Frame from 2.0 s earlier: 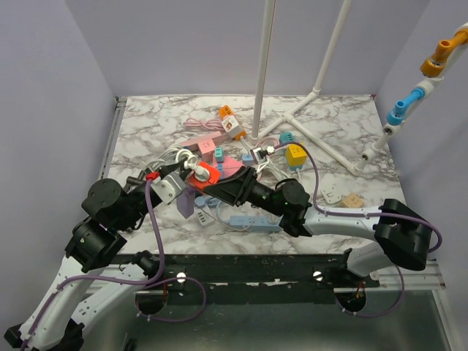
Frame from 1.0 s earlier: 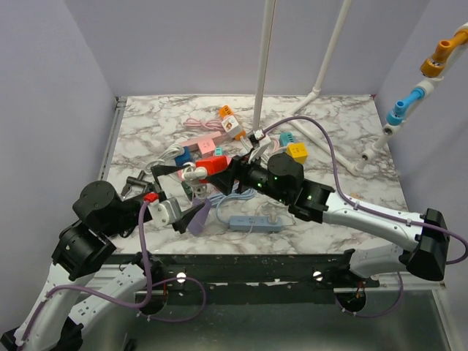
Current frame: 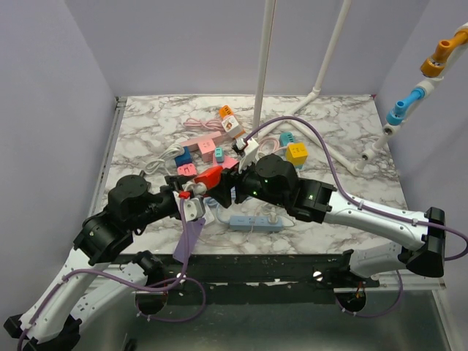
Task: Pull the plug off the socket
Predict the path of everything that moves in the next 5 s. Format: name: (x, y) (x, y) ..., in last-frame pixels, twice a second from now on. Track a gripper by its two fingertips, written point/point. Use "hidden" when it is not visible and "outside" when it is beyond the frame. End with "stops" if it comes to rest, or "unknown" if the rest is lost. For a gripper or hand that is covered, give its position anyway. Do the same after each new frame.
red cube socket: (211, 178) (214, 174) (213, 172) (214, 173) (237, 169) (258, 173) hidden hidden hidden hidden hidden
purple power strip: (189, 239) (196, 240) (197, 238) (198, 239) (198, 240) (202, 238) (202, 222) (200, 218) (198, 218) (194, 213) (187, 201)
white plug of purple strip: (197, 188) (201, 182) (201, 179) (202, 181) (200, 184) (200, 183) (192, 179) (188, 177) (185, 177) (183, 172) (180, 161)
robot's left gripper: (198, 177)/(204, 197) (197, 180)/(202, 194) (200, 178)/(202, 183) (200, 179)/(202, 184) (200, 182)/(202, 187) (200, 184)/(201, 189) (192, 174)/(195, 180) (187, 178)/(190, 184) (186, 176)/(189, 182) (184, 175)/(187, 181) (166, 158)/(171, 163)
robot's right gripper: (208, 190)/(222, 179) (210, 184)/(226, 175) (208, 183)/(224, 174) (212, 182)/(228, 174) (221, 179)/(238, 173) (250, 179)/(267, 175) (299, 179)/(317, 185) (316, 182)/(332, 192) (323, 181)/(337, 192) (323, 170)/(336, 182) (338, 178)/(350, 191)

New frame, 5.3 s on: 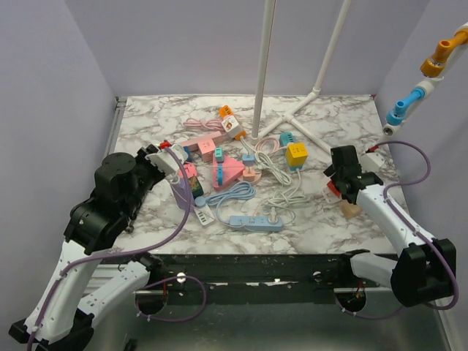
red cube socket: (338, 186) (340, 179) (343, 171) stops
purple power strip: (181, 193) (178, 203) (175, 211) (186, 216) (187, 218) (188, 217) (188, 213) (188, 204) (171, 189) (155, 194) (146, 198)
white plug of purple strip: (178, 153) (178, 162) (177, 170) (172, 172) (173, 174) (169, 175) (163, 173) (153, 165) (145, 154) hidden hidden
robot's left gripper: (151, 151)/(156, 155) (138, 164)/(143, 168) (160, 166)/(164, 171) (165, 163)/(170, 169) (173, 170)/(176, 176) (171, 172)/(174, 178) (166, 174)/(170, 180) (152, 165)/(157, 170) (137, 152)/(142, 156) (133, 156)/(138, 160) (92, 156)/(98, 159)
robot's right gripper: (335, 173)/(351, 189) (312, 169)/(335, 183) (278, 166)/(304, 171) (239, 172)/(263, 164) (213, 192)/(230, 168) (195, 182)/(205, 167) (229, 125)/(231, 124) (288, 115)/(290, 115) (324, 125)/(326, 125) (329, 130)/(331, 131) (327, 130)/(331, 132)

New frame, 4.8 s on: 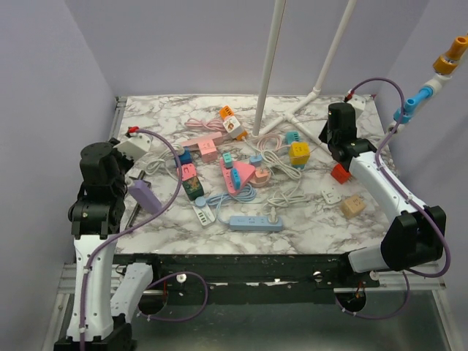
light blue power strip: (256, 223) (256, 223) (256, 223) (256, 223) (256, 223) (255, 223) (251, 223) (247, 224) stops
white plug with coiled cord: (273, 217) (273, 217) (273, 217) (273, 217) hidden hidden hidden hidden hidden (261, 217) (261, 218)
white power strip: (200, 208) (200, 208) (200, 208) (200, 208) hidden hidden (200, 208) (193, 210) (188, 212) stops
dark green cube adapter: (193, 188) (193, 188) (193, 188) (193, 188) (193, 188) (193, 188) (193, 188) (188, 191) (184, 193) stops
light blue round plug: (200, 201) (200, 201) (200, 201) (200, 201) hidden hidden (200, 201) (193, 205) (189, 208) stops
robot's left gripper: (102, 152)/(107, 155) (109, 160)/(118, 166) (133, 152)/(155, 176) (193, 181)/(197, 215) (234, 210)/(227, 239) (240, 217)/(233, 242) (246, 217)/(240, 241) (244, 211)/(242, 233) (244, 219)/(243, 226) (244, 220)/(242, 226) (244, 224)/(242, 231)
robot's right gripper: (328, 130)/(330, 132) (318, 129)/(334, 135) (286, 142)/(313, 146) (269, 189)/(296, 189) (265, 212)/(289, 212) (267, 214)/(274, 214) (265, 213)/(271, 213) (259, 214)/(264, 214) (258, 214)/(263, 214) (258, 211)/(264, 212) (252, 210)/(273, 213)

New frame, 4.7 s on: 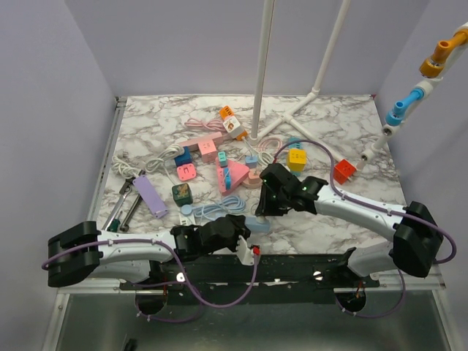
light blue power strip: (244, 223) (244, 225) (244, 224) (244, 221) (243, 230) (244, 233) (246, 233) stops
white plug with coiled cord: (261, 217) (260, 219) (260, 219) (261, 215) (266, 207) hidden hidden hidden hidden hidden hidden
robot's left gripper: (244, 220)/(243, 226) (243, 223)/(241, 230) (243, 219)/(241, 226) (243, 219)/(241, 225) (242, 227)/(240, 234) (255, 218)/(253, 226) (254, 218)/(253, 228) (252, 182)/(253, 212) (189, 164)/(203, 189) (149, 164)/(172, 181) (141, 167)/(165, 181)
robot's right gripper: (258, 212)/(264, 212) (249, 209)/(271, 212) (247, 216)/(265, 218) (257, 212)/(261, 213) (263, 198)/(267, 199) (279, 201)/(293, 204) (274, 177)/(298, 182) (277, 192)/(301, 196) (240, 210)/(264, 204) (199, 194)/(217, 179) (198, 208)/(209, 189)

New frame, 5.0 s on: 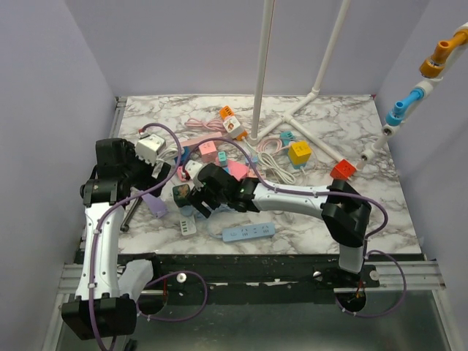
white power strip: (186, 214) (186, 214) (185, 212) (186, 208) (189, 201) (188, 196) stops
dark green cube adapter: (182, 195) (182, 195) (185, 191) (188, 187) (191, 181) stops
light blue round plug: (186, 210) (186, 210) (186, 208) (187, 203) (189, 196) (190, 190) (189, 188) stops
robot's left gripper: (141, 167)/(165, 181) (142, 169)/(166, 182) (142, 169)/(166, 182) (143, 172)/(168, 186) (157, 172)/(171, 200) (175, 193)/(176, 221) (182, 191)/(179, 217) (189, 194)/(185, 212) (187, 196)/(185, 208) (187, 197)/(185, 204) (185, 202)/(183, 209)
robot's right gripper: (198, 208)/(210, 189) (199, 213)/(209, 196) (199, 210)/(202, 205) (203, 207)/(203, 206) (203, 202)/(204, 201) (203, 193)/(204, 192) (201, 195)/(202, 194) (200, 195)/(201, 194) (199, 196)/(201, 195) (199, 195)/(200, 194) (201, 191)/(202, 190)

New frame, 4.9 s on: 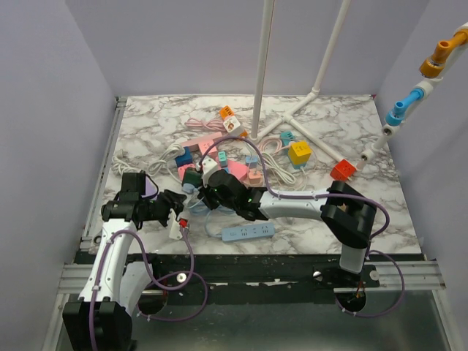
light blue power strip: (248, 232) (247, 229) (247, 229) (247, 230) hidden hidden hidden (267, 233) (296, 225) (318, 221) (322, 223)
white power strip: (186, 195) (181, 204) (182, 204) (183, 202) (184, 203) (183, 204) (183, 205) (194, 209) (202, 210) stops
dark green cube adapter: (192, 178) (189, 186) (189, 185) (188, 183) (187, 183) (186, 185) (187, 186) (196, 190) (204, 192) stops
light blue round plug: (188, 189) (197, 176) (195, 192) (194, 194) (195, 194) (194, 197) (195, 198) (201, 200) (251, 178) hidden hidden
robot's left gripper: (186, 199)/(184, 206) (184, 208)/(181, 216) (186, 206)/(183, 214) (185, 201)/(184, 209) (185, 204)/(184, 211) (184, 203)/(183, 216) (183, 197)/(183, 218) (182, 193)/(183, 214) stops
robot's right gripper: (200, 194)/(201, 193) (205, 183)/(207, 182) (201, 198)/(221, 184) (224, 181)/(247, 168) (212, 242)/(230, 223) (203, 240)/(218, 225) (207, 230)/(209, 227) (229, 218)/(231, 217) (287, 188)/(289, 187) (323, 176)/(326, 176) (315, 174)/(329, 177)

